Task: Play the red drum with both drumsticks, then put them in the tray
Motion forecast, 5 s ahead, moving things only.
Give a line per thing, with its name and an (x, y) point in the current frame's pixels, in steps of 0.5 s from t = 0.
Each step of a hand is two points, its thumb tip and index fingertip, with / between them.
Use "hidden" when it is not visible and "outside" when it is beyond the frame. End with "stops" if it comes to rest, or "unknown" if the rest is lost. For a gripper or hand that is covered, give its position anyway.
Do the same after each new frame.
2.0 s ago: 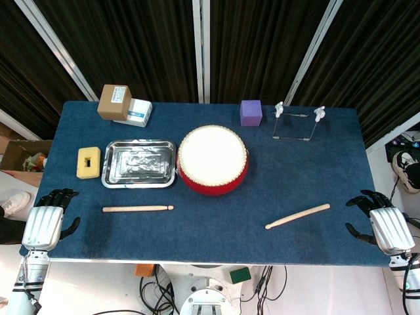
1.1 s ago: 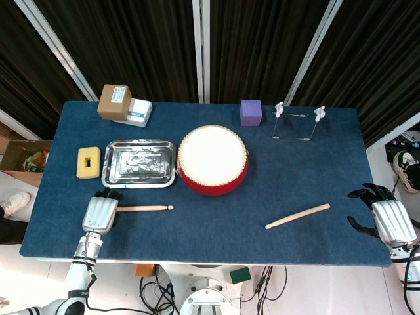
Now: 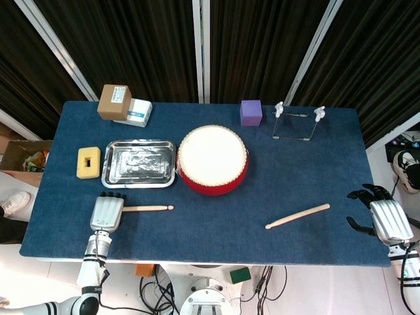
wooden drumstick: (138, 209) (138, 208) (140, 205) (154, 213) (158, 212) (155, 211) (154, 210) (145, 199) (143, 178) (154, 163) (163, 159)
wooden drumstick: (298, 216) (298, 216) (298, 216) (298, 216) (298, 216) (298, 216) (297, 215) (295, 204) (294, 178) (276, 152) (261, 146)
left robot hand: (119, 211)/(125, 196) (120, 211)/(125, 197) (123, 214)/(125, 199) (135, 217)/(137, 207) (139, 216)/(142, 206) (138, 215)/(140, 205) (136, 214)/(138, 205) (128, 204)/(129, 196) (126, 183)/(127, 175) (136, 167)/(139, 157) (144, 162)/(148, 152)
right robot hand: (347, 217)/(347, 196) (348, 219)/(349, 198) (352, 219)/(352, 198) (324, 224)/(319, 205) (314, 220)/(309, 202) (312, 216)/(308, 200) (311, 215)/(307, 200) (311, 207)/(309, 195) (310, 182)/(310, 170) (293, 156)/(291, 142) (280, 148)/(275, 134)

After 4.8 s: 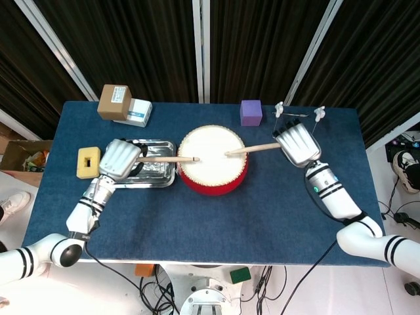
wooden drumstick: (161, 159) (165, 158) (168, 156) (167, 158) (160, 155) (142, 153) (124, 155) (137, 158) (145, 164) stops
wooden drumstick: (261, 148) (262, 144) (260, 142) (255, 144) (252, 149) (259, 143) (295, 144) (293, 151) (281, 158) (251, 162) (228, 157)
left robot hand: (142, 163)/(146, 152) (147, 162)/(151, 150) (150, 161)/(155, 149) (149, 162)/(154, 149) (142, 160)/(147, 146) (126, 160)/(128, 148) (107, 163)/(110, 151) (121, 164)/(125, 152) (125, 165)/(129, 148) (125, 168)/(130, 145) (144, 168)/(149, 146)
right robot hand: (280, 149)/(274, 136) (281, 146)/(275, 132) (281, 145)/(275, 130) (276, 147)/(271, 132) (271, 151)/(266, 137) (279, 147)/(274, 133) (310, 150)/(311, 136) (309, 157)/(310, 143) (299, 163)/(297, 148) (272, 164)/(266, 150) (251, 161)/(245, 145)

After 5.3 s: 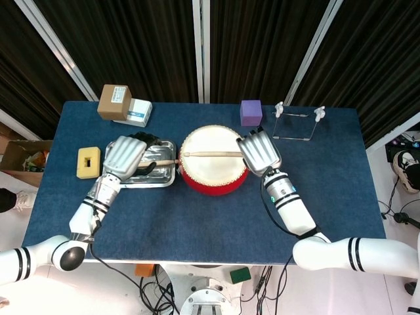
wooden drumstick: (220, 154) (210, 153) (199, 152) (193, 152) (191, 152) (190, 152) (190, 152) (188, 151) (188, 151) (188, 151) (186, 148)
left robot hand: (156, 163)/(159, 142) (166, 161)/(171, 143) (173, 159)/(177, 143) (175, 157)/(178, 143) (175, 156)/(177, 142) (175, 156)/(177, 143) (175, 156)/(178, 143) (177, 156)/(180, 144) (177, 156)/(180, 144) (175, 155)/(177, 144) (171, 152)/(172, 142)
right robot hand: (244, 159)/(238, 142) (232, 157)/(227, 141) (221, 156)/(215, 140) (215, 156)/(209, 140) (211, 156)/(205, 140) (211, 156)/(204, 140) (210, 156)/(203, 140) (208, 155)/(201, 139) (208, 155)/(201, 138) (211, 156)/(203, 136) (215, 158)/(205, 128)

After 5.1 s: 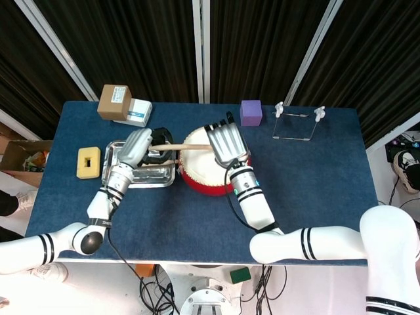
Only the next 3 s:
wooden drumstick: (186, 147) (169, 136) (131, 138) (127, 154) (133, 161) (134, 158) (133, 156)
left robot hand: (170, 152)/(171, 142) (148, 150)/(153, 138) (113, 154)/(117, 141) (110, 168)/(115, 156) (121, 169)/(121, 159) (112, 171)/(108, 144) (71, 192)/(60, 155)
right robot hand: (216, 158)/(206, 127) (255, 156)/(249, 121) (302, 171)/(299, 139) (323, 176)/(322, 145) (325, 182)/(324, 151) (328, 187)/(327, 155) (337, 196)/(341, 157)

